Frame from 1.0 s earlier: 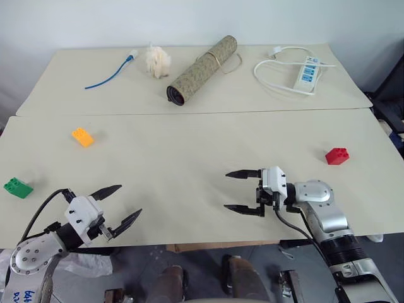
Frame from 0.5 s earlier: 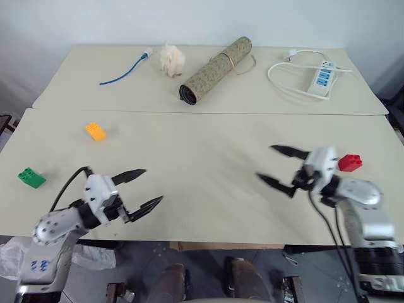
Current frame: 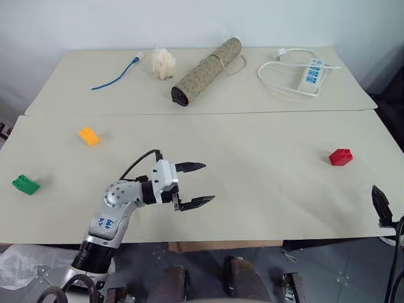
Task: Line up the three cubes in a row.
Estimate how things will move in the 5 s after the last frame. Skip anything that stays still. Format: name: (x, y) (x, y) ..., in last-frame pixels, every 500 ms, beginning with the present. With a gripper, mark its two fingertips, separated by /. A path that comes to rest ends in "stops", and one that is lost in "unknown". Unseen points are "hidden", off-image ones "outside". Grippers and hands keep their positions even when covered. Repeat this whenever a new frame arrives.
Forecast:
red toy block: (341, 157) (342, 157) (304, 157) (266, 157) (231, 168) (225, 170) stops
green toy block: (26, 185) (28, 184) (25, 186) (22, 188) (25, 184) (21, 186) (25, 183) (27, 182) (25, 183) (24, 183) (32, 158)
left gripper: (206, 165)/(215, 196) (205, 166)/(214, 196) (195, 168)/(205, 197) (185, 169)/(197, 198) (174, 173)/(188, 200) (159, 173)/(177, 198) (60, 209)/(86, 211) (1, 216)/(30, 204) (6, 191)/(31, 172) (14, 185)/(29, 173) (17, 159)/(36, 157)
right gripper: (374, 186)/(403, 189) (355, 133)/(391, 129) (312, 138)/(333, 141) (268, 143)/(275, 154) (229, 158)/(228, 173) (223, 159)/(223, 182) (227, 155)/(226, 184) (228, 151)/(226, 185) (222, 151)/(221, 188) (220, 151)/(219, 188) (234, 146)/(230, 182)

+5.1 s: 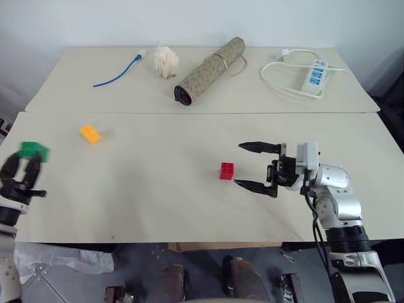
green toy block: (33, 151) (129, 164) (184, 170) (184, 169) (185, 169) (183, 169) stops
yellow toy block: (91, 134) (91, 134) (90, 134) (91, 134) (93, 133) (91, 134) (87, 135) (89, 134) hidden (123, 150) (143, 167)
left gripper: (17, 153)/(39, 153) (121, 159)/(130, 169) (183, 161)/(184, 174) (101, 171)/(121, 178) (35, 178)/(69, 179) (38, 168)/(72, 158) (72, 138)/(99, 126) (80, 135)/(96, 129) (80, 129)/(96, 126) (120, 143)/(132, 152) (136, 154)/(143, 172)
right gripper: (238, 145)/(233, 181) (258, 157)/(252, 191) (270, 169)/(263, 201) (253, 154)/(246, 188) (239, 143)/(232, 178) (237, 144)/(230, 178) (232, 146)/(226, 179) (234, 146)/(228, 179) (237, 148)/(230, 180) (251, 152)/(242, 184) (258, 152)/(249, 185)

